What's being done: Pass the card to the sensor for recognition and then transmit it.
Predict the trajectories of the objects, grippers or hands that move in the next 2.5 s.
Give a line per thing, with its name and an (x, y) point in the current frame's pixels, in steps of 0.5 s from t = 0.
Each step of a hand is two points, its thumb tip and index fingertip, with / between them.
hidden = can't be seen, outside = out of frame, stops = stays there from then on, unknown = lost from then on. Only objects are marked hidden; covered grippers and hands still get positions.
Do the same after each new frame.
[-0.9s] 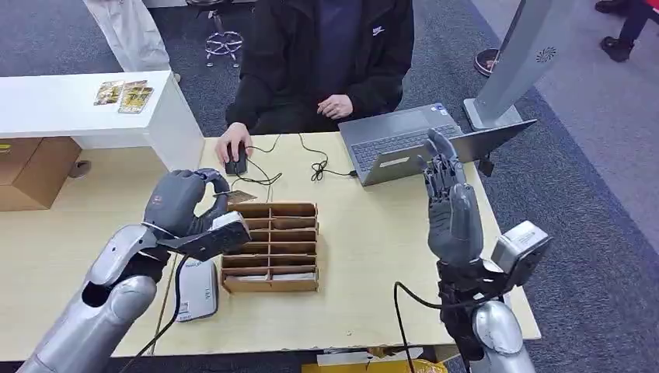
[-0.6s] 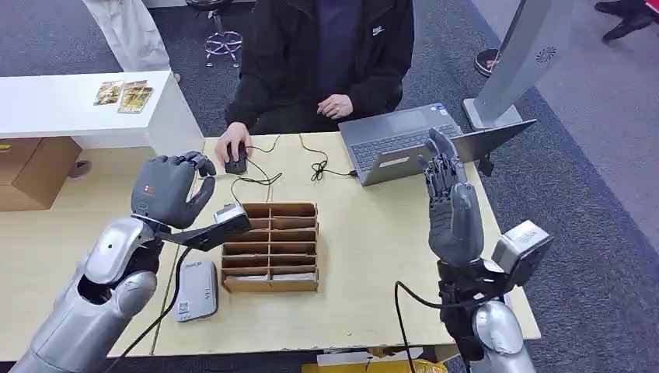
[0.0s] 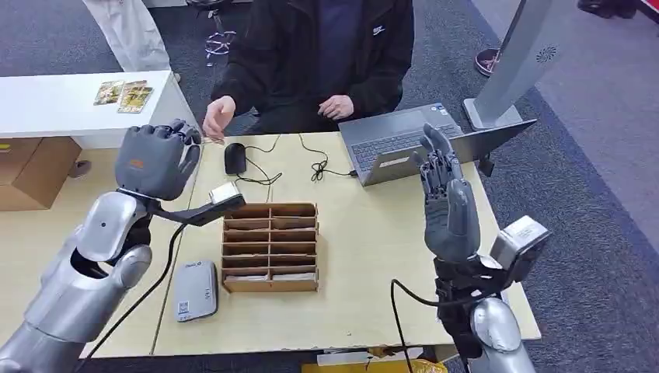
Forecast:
gold printed card: (208, 140) (195, 127) (192, 123) (210, 103) (238, 95) (264, 91)
left robot hand: (196, 147)/(198, 137) (185, 131)/(187, 120) (183, 132)/(187, 111) (168, 165)/(145, 104) (179, 196)/(150, 121) (194, 221)/(164, 139)
right robot hand: (456, 183)/(427, 127) (450, 181)/(419, 126) (448, 182)/(415, 128) (455, 315)/(414, 271) (457, 262)/(421, 213) (458, 183)/(428, 126)
human hand on the left: (220, 135)/(219, 141) (192, 120)/(195, 133) (185, 121)/(193, 128) (200, 102)/(202, 110) (229, 92)/(234, 101) (254, 87)/(264, 96)

